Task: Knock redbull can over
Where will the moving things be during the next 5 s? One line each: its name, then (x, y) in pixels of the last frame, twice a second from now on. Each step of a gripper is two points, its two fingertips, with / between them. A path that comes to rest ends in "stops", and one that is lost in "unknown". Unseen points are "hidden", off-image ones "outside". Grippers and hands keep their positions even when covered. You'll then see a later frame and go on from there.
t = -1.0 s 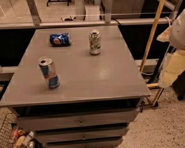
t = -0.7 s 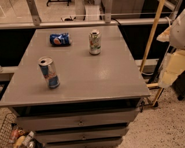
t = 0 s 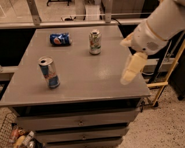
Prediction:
blue and silver Red Bull can: (49, 72) (49, 72) (49, 72) (49, 72) (49, 72) (49, 72) (49, 72) (49, 72) (49, 73) (54, 65) (59, 57)
robot gripper: (124, 83)/(121, 43) (101, 86)/(97, 50) (95, 87)/(90, 51) (80, 85)/(76, 51) (68, 87)/(64, 53) (63, 91)/(59, 58) (58, 93)/(54, 60) (53, 92)/(50, 64) (49, 86)/(49, 70) (56, 78)/(55, 62) (64, 69)/(61, 55)

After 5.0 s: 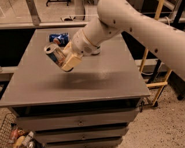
blue and silver Red Bull can: (59, 57) (55, 61) (53, 62) (54, 64) (55, 66) (55, 69) (55, 70) (55, 70) (54, 69) (53, 68) (53, 68)
robot gripper: (64, 69)/(61, 55) (62, 72)/(59, 59) (61, 72)/(59, 58) (63, 71)/(60, 59) (64, 72)/(60, 60) (65, 72)/(60, 62) (65, 72)/(60, 62) (65, 72)/(60, 62) (66, 75)/(58, 59) (70, 77)/(56, 52) (73, 76)/(58, 51)

